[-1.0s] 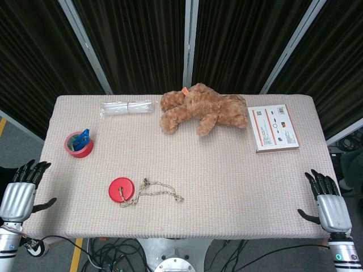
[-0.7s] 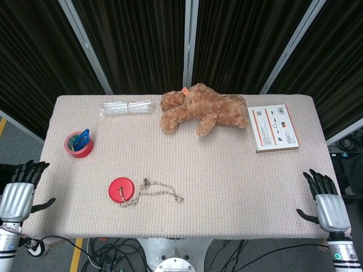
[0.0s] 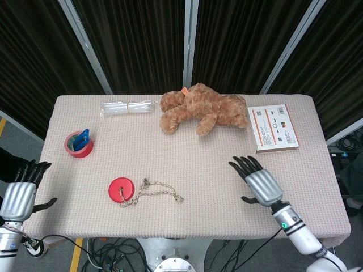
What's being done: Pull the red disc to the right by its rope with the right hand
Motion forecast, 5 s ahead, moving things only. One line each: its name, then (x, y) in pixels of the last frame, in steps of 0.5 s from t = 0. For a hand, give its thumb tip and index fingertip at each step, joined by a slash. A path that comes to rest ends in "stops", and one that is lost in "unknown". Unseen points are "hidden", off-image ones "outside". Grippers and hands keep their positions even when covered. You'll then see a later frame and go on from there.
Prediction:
red disc: (121, 190) (121, 190) (121, 190) (121, 190) (121, 190) (121, 190) (121, 190) (121, 190) (121, 190) (122, 189) (139, 188)
knotted beige rope: (149, 192) (149, 192) (149, 192) (149, 192) (149, 192) (149, 192) (149, 192) (149, 192) (150, 191) (158, 187) (182, 182)
left robot hand: (56, 199)/(51, 164) (50, 201)/(43, 165) (47, 201)/(38, 165) (45, 201)/(37, 166) (45, 201)/(36, 166) (45, 201)/(36, 167) (44, 202)/(35, 167) (43, 202)/(34, 167) (43, 202)/(33, 167) (44, 201)/(35, 167) (46, 201)/(38, 166)
right robot hand: (242, 198)/(229, 163) (191, 204)/(168, 174) (180, 205)/(160, 177) (180, 202)/(163, 177) (178, 202)/(163, 182) (175, 200)/(165, 188) (174, 198)/(168, 192) (172, 194)/(170, 193) (173, 190)/(172, 189) (183, 185)/(182, 183) (211, 179)/(209, 177)

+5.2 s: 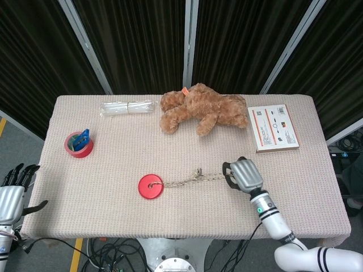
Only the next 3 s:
red disc: (151, 186) (201, 185) (238, 185) (253, 185) (256, 185) stops
knotted beige rope: (196, 179) (249, 179) (287, 180) (296, 178) (280, 175) (259, 171) (250, 171)
left robot hand: (47, 201)/(39, 166) (50, 201)/(43, 166) stops
right robot hand: (226, 176)/(225, 175) (282, 176)/(281, 174) (325, 176)/(324, 173) (322, 172)/(321, 169) (272, 161)/(270, 159) (257, 171)/(252, 153) (254, 184)/(245, 147)

